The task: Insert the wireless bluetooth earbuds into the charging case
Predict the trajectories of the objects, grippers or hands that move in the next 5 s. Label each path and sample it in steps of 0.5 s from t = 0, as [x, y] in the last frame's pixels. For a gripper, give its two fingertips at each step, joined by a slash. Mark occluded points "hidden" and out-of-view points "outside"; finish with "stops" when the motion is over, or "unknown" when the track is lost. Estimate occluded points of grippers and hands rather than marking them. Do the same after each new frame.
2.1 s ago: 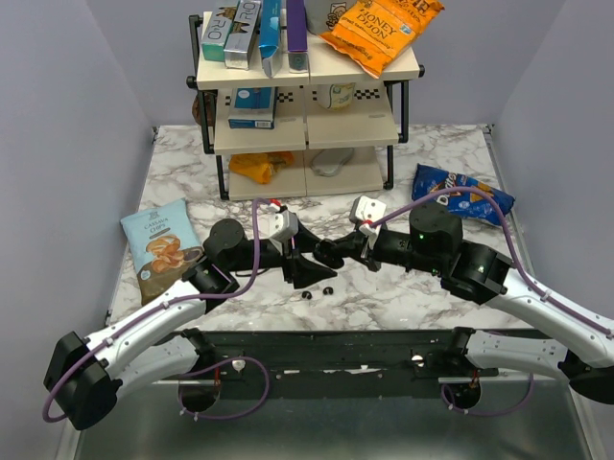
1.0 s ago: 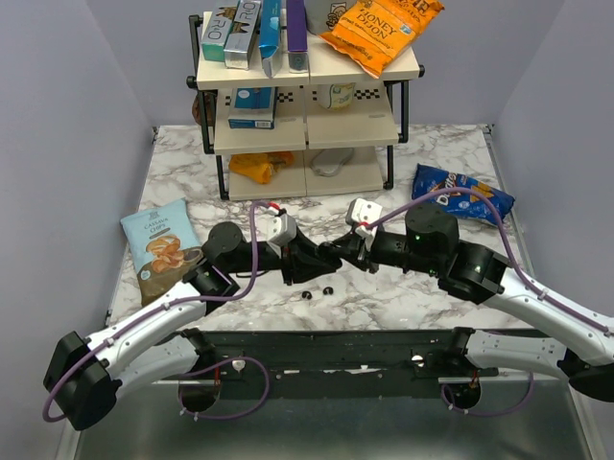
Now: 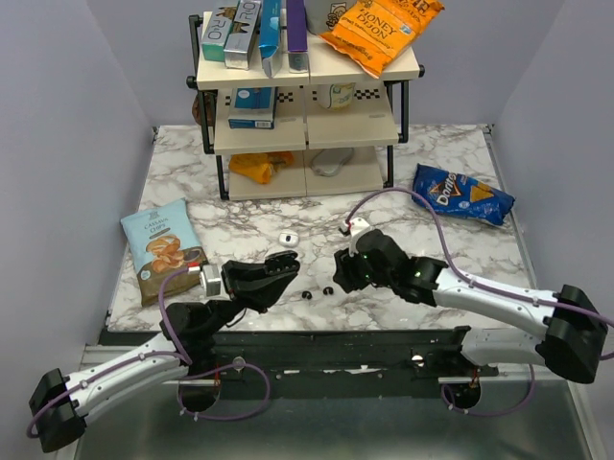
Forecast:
black charging case: [282, 262] [279, 261] [279, 261] [281, 262] [282, 262] [282, 263] [283, 263] [283, 263] [285, 255] [295, 234] [293, 233]
black earbud: [328, 290] [328, 290] [328, 290] [328, 290] [328, 291] [328, 292] [328, 290] [330, 282] [336, 270] [346, 273] [351, 271]
robot's left gripper: [292, 262]/[296, 270] [287, 262]/[291, 270] [289, 262]/[293, 270] [290, 263]/[295, 271] [291, 264]/[295, 272] [292, 265]/[296, 273] [292, 266]/[296, 273] [292, 265]/[296, 272] [292, 260]/[297, 267] [304, 243]/[310, 250] [304, 229]/[309, 235]
robot's right gripper: [334, 277]/[347, 269] [333, 281]/[344, 275] [329, 280]/[340, 274] [328, 286]/[338, 280] [327, 287]/[334, 282] [325, 289]/[327, 287] [327, 288]/[328, 287] [335, 278]/[335, 278] [343, 258]/[343, 258] [362, 224]/[362, 224] [354, 242]/[359, 239]

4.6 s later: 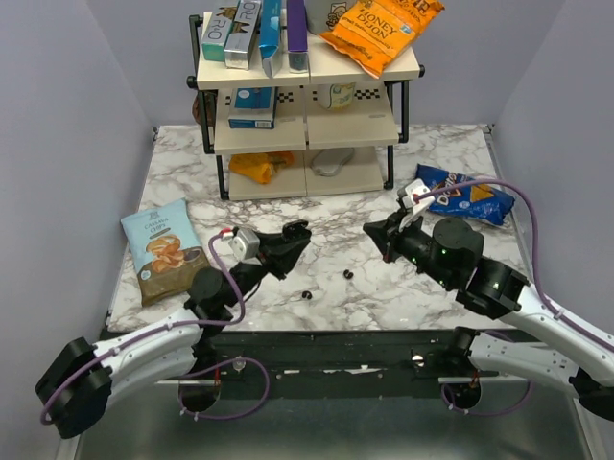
black charging case: [296, 230] [293, 234] [289, 239] [291, 240] [292, 241] [293, 242] [294, 244] [296, 246] [297, 247] [296, 248] [298, 241]
black earbud: [348, 274] [351, 270] [354, 265] [354, 265] [354, 265] [354, 265] [353, 265] [352, 267] [351, 269] [351, 267] [357, 248]
robot's left gripper: [304, 232]/[310, 239] [301, 232]/[306, 239] [297, 240]/[302, 247] [299, 243]/[305, 249] [300, 243]/[305, 250] [301, 244]/[306, 251] stops
robot's right gripper: [365, 225]/[365, 225] [351, 254]/[360, 249] [358, 257]/[368, 254] [354, 256]/[363, 254] [354, 259]/[363, 257] [355, 261]/[363, 258] [353, 262]/[361, 260] [351, 263]/[358, 262] [352, 264]/[352, 264] [355, 264]/[355, 264] [358, 248]/[358, 248]

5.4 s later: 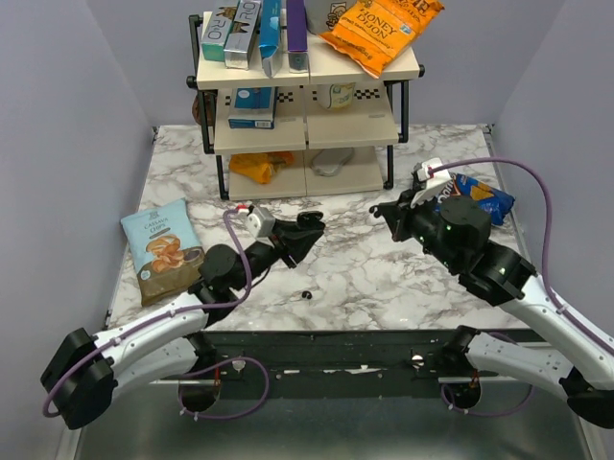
black charging case: [310, 220] [354, 213] [363, 221] [368, 222] [368, 222] [368, 220] [367, 218] [366, 215] [352, 224] [302, 230] [272, 233]
robot's left gripper: [318, 224]/[323, 229] [360, 218]/[363, 225] [369, 228]/[370, 234] [375, 232]/[374, 238] [375, 231]/[375, 236] [375, 227]/[375, 233] [374, 225]/[374, 230] [373, 222]/[373, 228] [362, 230]/[363, 237] [308, 234]/[312, 241] [278, 235]/[285, 241]
robot's right gripper: [380, 205]/[380, 205] [385, 205]/[385, 205] [380, 207]/[380, 207] [376, 209]/[376, 209] [369, 212]/[369, 212] [370, 212]/[370, 212] [371, 212]/[371, 212] [373, 213]/[373, 213] [375, 215]/[386, 208] [343, 269]/[353, 262] [310, 288]/[321, 279]

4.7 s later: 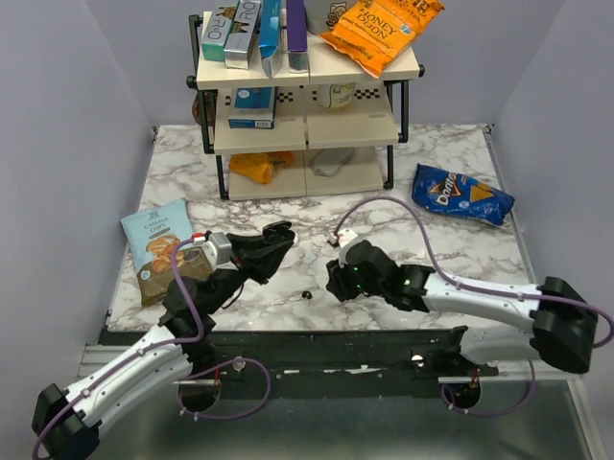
black charging case: [278, 232] [268, 234] [268, 234] [269, 235] [269, 236] [269, 237] [269, 238] [270, 237] [283, 228] [317, 203] [336, 192]
black earbud: [307, 295] [307, 295] [307, 295] [307, 295] [305, 298] [304, 300] [314, 295] [326, 284] [345, 247] [371, 209] [373, 198]
robot's left gripper: [288, 233]/[293, 240] [276, 236]/[282, 241] [276, 237]/[283, 242] [276, 237]/[283, 242] [276, 238]/[283, 243] [277, 239]/[283, 244] [277, 240]/[283, 245] [277, 239]/[283, 244] [290, 232]/[296, 236] [326, 204]/[332, 210] [348, 191]/[350, 198]
robot's right gripper: [327, 286]/[336, 279] [306, 287]/[317, 277] [307, 290]/[318, 280] [306, 292]/[317, 282] [304, 296]/[315, 285] [305, 298]/[306, 296] [307, 297]/[307, 297] [327, 285]/[327, 285] [351, 241]/[351, 241] [378, 204]/[378, 204] [380, 192]/[380, 192]

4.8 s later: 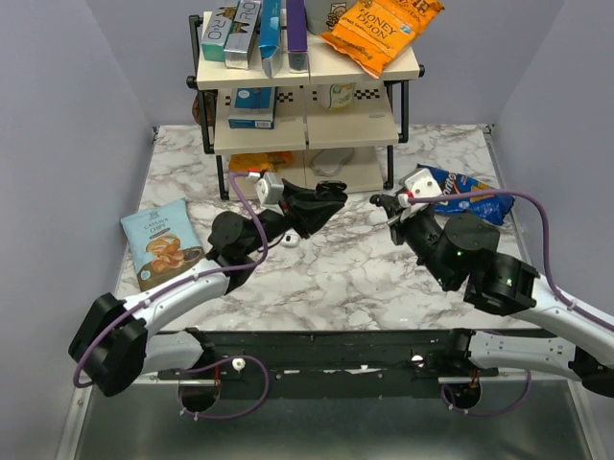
black charging case: [331, 191] [341, 194] [350, 196] [350, 197] [350, 197] [350, 197] [349, 196] [348, 196] [342, 202] [337, 224] [339, 231]
black earbud: [375, 199] [371, 197] [366, 195] [360, 197] [357, 198] [357, 198] hidden hidden hidden hidden hidden
robot's left gripper: [339, 193]/[343, 200] [356, 194]/[356, 202] [358, 202]/[358, 209] [359, 203]/[358, 210] [358, 203]/[358, 209] [358, 202]/[358, 209] [356, 203]/[356, 210] [356, 202]/[356, 209] [350, 206]/[350, 213] [344, 227]/[345, 237] [348, 232]/[349, 242]
robot's right gripper: [381, 195]/[381, 195] [377, 190]/[377, 190] [371, 190]/[371, 190] [362, 198]/[362, 198] [363, 197]/[363, 197] [363, 196]/[363, 196] [359, 197]/[359, 197] [354, 203]/[365, 193] [368, 199]/[390, 183] [355, 197]/[377, 182] [344, 215]/[363, 196]

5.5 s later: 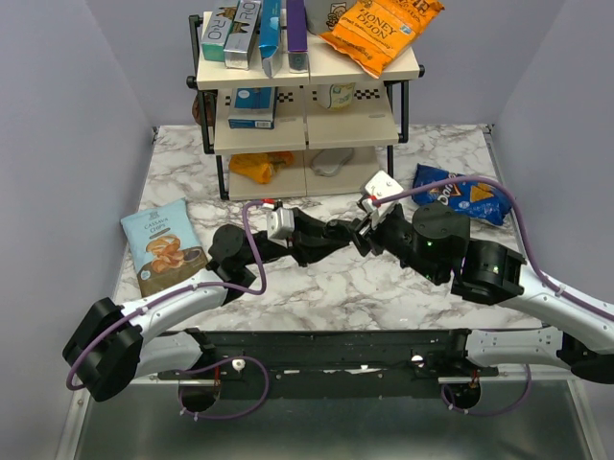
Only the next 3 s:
robot's left gripper: [348, 230]/[350, 240] [348, 224]/[350, 234] [349, 221]/[351, 230] [354, 233]/[359, 235] [348, 237]/[353, 236] [340, 237]/[354, 236] [300, 212]/[325, 211]
robot's right gripper: [340, 222]/[356, 204] [341, 227]/[357, 208] [373, 202]/[397, 188] [374, 220]/[398, 211] [381, 220]/[406, 213] [385, 224]/[409, 217] [383, 233]/[406, 226]

